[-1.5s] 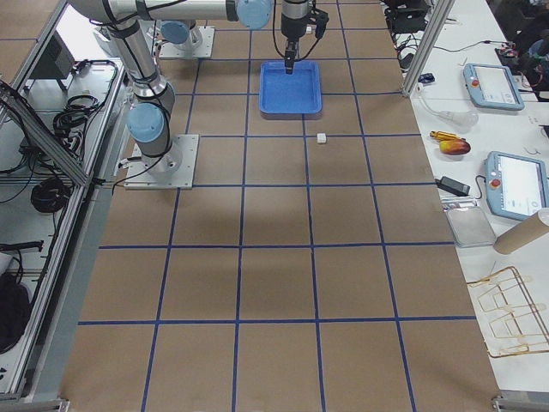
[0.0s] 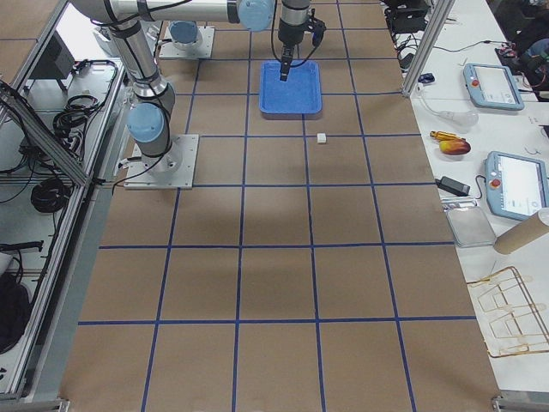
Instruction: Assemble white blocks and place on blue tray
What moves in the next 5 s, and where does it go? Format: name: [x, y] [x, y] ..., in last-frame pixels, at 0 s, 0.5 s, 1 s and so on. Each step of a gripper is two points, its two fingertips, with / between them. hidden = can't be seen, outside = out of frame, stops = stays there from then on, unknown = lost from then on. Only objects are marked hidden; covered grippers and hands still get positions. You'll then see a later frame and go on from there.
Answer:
white block: hidden hidden [308, 28] [308, 28] [308, 28] [308, 28] [312, 35] [304, 51] [296, 69] [290, 80] [289, 83]
robot's left gripper: outside/[310, 5] [310, 14]/[312, 25] [312, 19]/[312, 28] [311, 24]/[311, 33] [309, 29]/[310, 34] [310, 29]/[311, 33] [314, 33]/[314, 37] [307, 52]/[307, 55] [295, 73]/[296, 77] [292, 79]/[293, 83] [290, 84]/[291, 89]
robot's right gripper: [287, 64]/[283, 81] [292, 77]/[297, 97] [310, 99]/[320, 119] [314, 112]/[332, 127] [311, 122]/[332, 133] [313, 128]/[334, 138] [311, 135]/[333, 140] [316, 138]/[337, 141] [316, 137]/[337, 139] [314, 138]/[335, 140] [313, 139]/[333, 140]

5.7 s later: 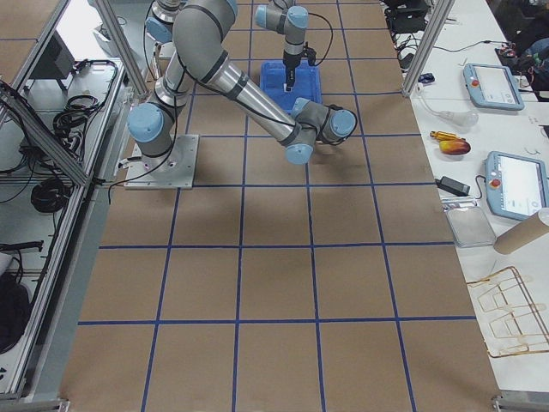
white block: hidden hidden hidden [311, 101] [301, 97] [294, 94] [289, 94] stops
robot's left gripper: [290, 86]/[291, 92] [293, 82]/[294, 90] [296, 72]/[298, 78] [295, 77]/[295, 77] [292, 78]/[292, 78] stops
robot's right gripper: [315, 139]/[327, 140] [318, 138]/[326, 139] [317, 120]/[326, 121] [304, 99]/[312, 100] [294, 96]/[302, 96] [288, 95]/[296, 95] [285, 95]/[293, 95] stops

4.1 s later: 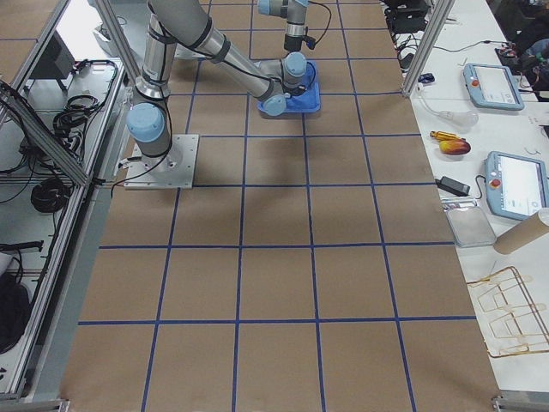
robot's left gripper: [290, 81]/[290, 81] [290, 81]/[290, 81] [290, 81]/[290, 81] [290, 82]/[290, 82] [289, 83]/[289, 83] [289, 85]/[289, 85] [290, 83]/[290, 83] [301, 66]/[301, 66] [306, 36]/[306, 36] outside outside
robot's right gripper: [283, 95]/[290, 96] [283, 94]/[290, 94] [282, 93]/[290, 93] [279, 92]/[291, 93] [278, 87]/[297, 91] [284, 82]/[302, 91] [296, 71]/[309, 87] [299, 62]/[304, 81] [293, 58]/[292, 76] [288, 63]/[285, 80] [289, 62]/[285, 78]

